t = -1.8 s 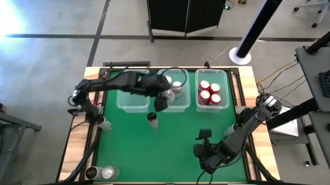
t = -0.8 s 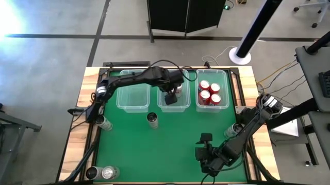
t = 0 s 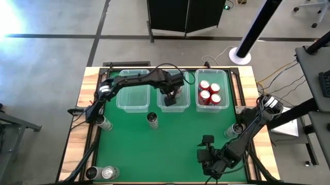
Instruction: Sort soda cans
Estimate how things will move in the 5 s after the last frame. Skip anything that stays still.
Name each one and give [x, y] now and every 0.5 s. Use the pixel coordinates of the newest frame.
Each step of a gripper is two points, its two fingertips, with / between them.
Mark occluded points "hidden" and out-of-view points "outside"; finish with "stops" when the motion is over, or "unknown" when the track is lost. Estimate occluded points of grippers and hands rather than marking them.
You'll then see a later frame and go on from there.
left gripper: [169, 98]/[167, 87] [169, 100]/[167, 85] [164, 119]/[165, 103] [159, 138]/[163, 122] [147, 155]/[153, 139] [125, 169]/[134, 154] [106, 180]/[117, 166] [105, 179]/[116, 165] [104, 179]/[116, 166] stops
right gripper: [196, 145]/[197, 161] [196, 145]/[197, 161] [196, 145]/[197, 161] [195, 145]/[197, 160] [194, 144]/[195, 160] [192, 142]/[193, 158] [190, 141]/[190, 157] stops

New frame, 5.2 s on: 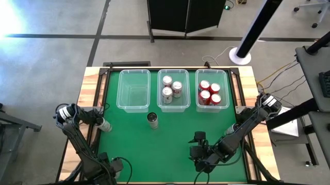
silver soda can: [111, 172] [132, 167] [166, 142] [173, 140] hidden hidden hidden hidden hidden hidden [167, 136]
left gripper: [106, 178]/[114, 168] [128, 173]/[135, 162] [162, 147]/[166, 136] [169, 146]/[173, 135] [167, 143]/[172, 132] [166, 142]/[171, 130] [165, 143]/[170, 129] [164, 143]/[170, 126] [163, 144]/[169, 126] [159, 141]/[162, 123] [150, 134]/[147, 116]
right gripper: [188, 142]/[188, 158] [185, 145]/[187, 162] [195, 142]/[197, 158] [197, 142]/[199, 158] [197, 142]/[198, 158] [197, 143]/[197, 159] [197, 144]/[197, 159] [196, 143]/[195, 159] [187, 140]/[186, 156] [178, 136]/[176, 152] [167, 130]/[166, 146]

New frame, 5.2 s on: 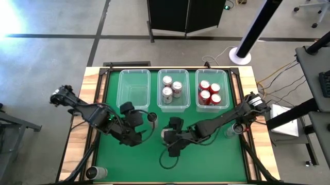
silver soda can: [167, 136] [167, 136] [167, 136] [167, 135] [173, 113] [178, 96] [178, 97] [177, 98] stops
left gripper: [147, 131]/[141, 113] [144, 136]/[139, 120] [144, 139]/[138, 123] [142, 142]/[136, 127] [144, 144]/[137, 129] [145, 145]/[138, 131] [145, 145]/[138, 131] [145, 145]/[138, 131] [126, 144]/[131, 129] [109, 137]/[119, 122] [102, 128]/[111, 114]
right gripper: [163, 128]/[162, 143] [163, 129]/[162, 144] [164, 129]/[163, 142] [166, 129]/[164, 140] [172, 107]/[171, 119] [178, 90]/[177, 101] [177, 90]/[176, 102] [177, 91]/[176, 104] [175, 92]/[173, 108] [177, 119]/[175, 136] [178, 123]/[176, 140]

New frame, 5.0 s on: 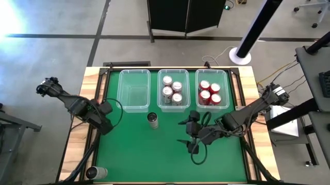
slim white can with black top: hidden [104, 123] [104, 124] [106, 125] [124, 106] [127, 83] [129, 79] hidden hidden [129, 84] [129, 84]
left gripper: [102, 128]/[111, 114] [101, 129]/[109, 115] [100, 129]/[108, 117] [101, 128]/[108, 119] [114, 111]/[119, 100] [122, 88]/[121, 77] [129, 82]/[126, 72] [131, 80]/[127, 71] [130, 83]/[126, 75] [130, 85]/[126, 76] [131, 87]/[125, 73]

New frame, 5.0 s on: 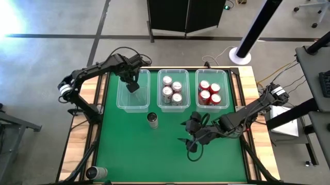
slim white can with black top: [153, 120] [153, 120] [153, 120] [153, 120] [153, 120] [153, 120] [153, 120] [150, 95] hidden hidden hidden
left gripper: [131, 87]/[125, 73] [131, 84]/[125, 70] [135, 99]/[133, 83] [141, 116]/[144, 98] [149, 123]/[152, 106] [151, 124]/[154, 109] [151, 123]/[153, 113] [146, 99]/[147, 88] [142, 87]/[141, 77] [139, 80]/[136, 70] [140, 84]/[137, 74]

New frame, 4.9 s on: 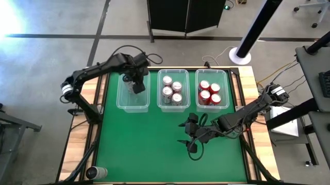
left gripper: [140, 84]/[137, 74] [140, 85]/[137, 76] [140, 86]/[137, 77] [141, 88]/[136, 74] [140, 86]/[135, 71] [128, 123]/[130, 108] [113, 163]/[123, 148] [98, 175]/[110, 162] [90, 179]/[103, 166] [88, 180]/[101, 166] [90, 179]/[99, 167]
right gripper: [178, 126]/[177, 141] [178, 126]/[177, 141] [178, 126]/[177, 141] [178, 126]/[177, 141] [179, 124]/[177, 138] [182, 132]/[181, 147] [186, 140]/[185, 157] stops

